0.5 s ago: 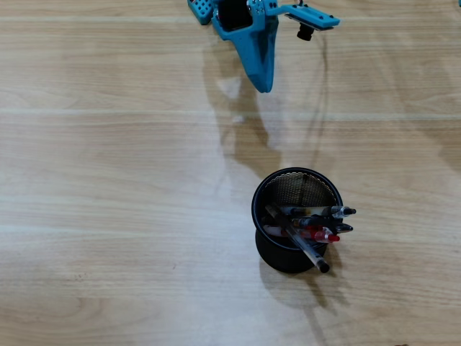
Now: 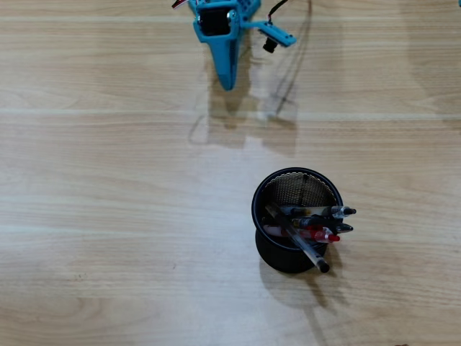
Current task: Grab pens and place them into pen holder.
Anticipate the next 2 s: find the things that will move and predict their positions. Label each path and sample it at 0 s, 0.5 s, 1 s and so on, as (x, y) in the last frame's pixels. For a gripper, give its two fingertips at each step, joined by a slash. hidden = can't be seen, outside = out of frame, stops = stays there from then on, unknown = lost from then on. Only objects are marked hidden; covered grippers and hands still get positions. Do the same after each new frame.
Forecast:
blue gripper: (227, 89)/(230, 89) (220, 88)/(222, 87) (220, 82)/(220, 80) stops

